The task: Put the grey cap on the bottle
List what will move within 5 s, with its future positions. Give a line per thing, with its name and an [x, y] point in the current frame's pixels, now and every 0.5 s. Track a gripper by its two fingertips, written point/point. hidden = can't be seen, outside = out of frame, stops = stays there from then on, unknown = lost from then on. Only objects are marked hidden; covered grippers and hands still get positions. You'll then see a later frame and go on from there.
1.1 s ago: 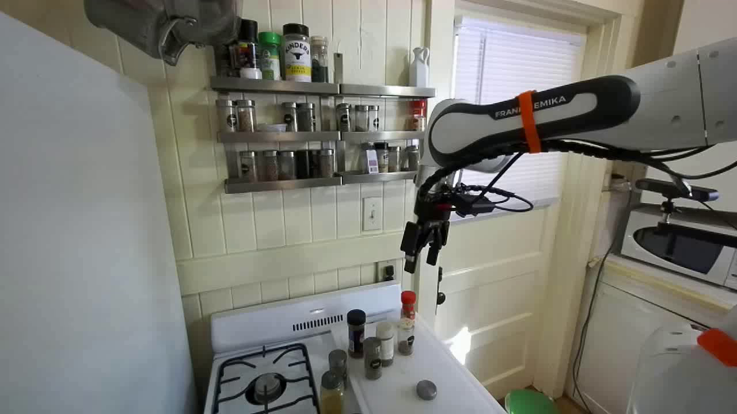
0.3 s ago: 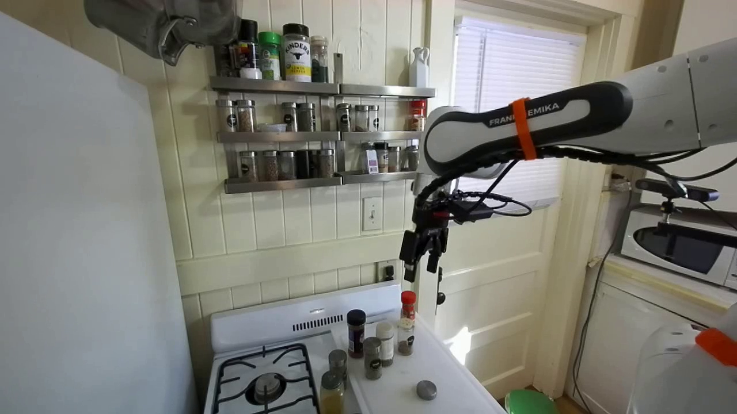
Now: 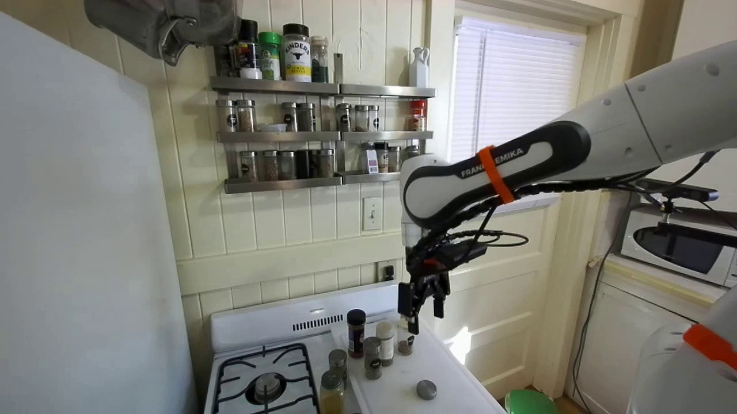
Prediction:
grey round cap: [426, 390] [426, 390] [426, 390] [426, 390] [426, 390] [426, 390] [426, 392] [426, 396] [424, 398] [436, 381] [447, 355]
gripper: [438, 316]/[416, 331] [440, 343]/[417, 364] [441, 347]/[418, 368] [446, 371]/[423, 394] [438, 376]/[419, 396] [430, 380]/[412, 398] [426, 383]/[408, 402] [431, 390]/[413, 410] [429, 395]/[417, 408] [439, 383]/[425, 396] [473, 330]/[456, 339]

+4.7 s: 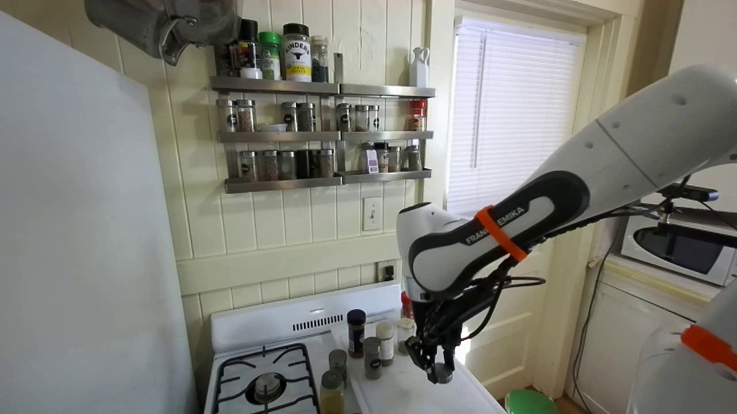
grey round cap: [442, 373] [449, 347] [455, 321] [457, 301] [438, 307] [418, 313] [411, 316] [407, 319] stops
gripper: [449, 370]/[434, 381] [482, 315]/[465, 322] [482, 312]/[465, 318] [465, 301]/[450, 304] [443, 311]/[428, 313] [425, 313]/[411, 316] [418, 319]/[403, 323] [415, 319]/[401, 323] [413, 321]/[399, 325] [415, 320]/[395, 325] [417, 317]/[391, 325]

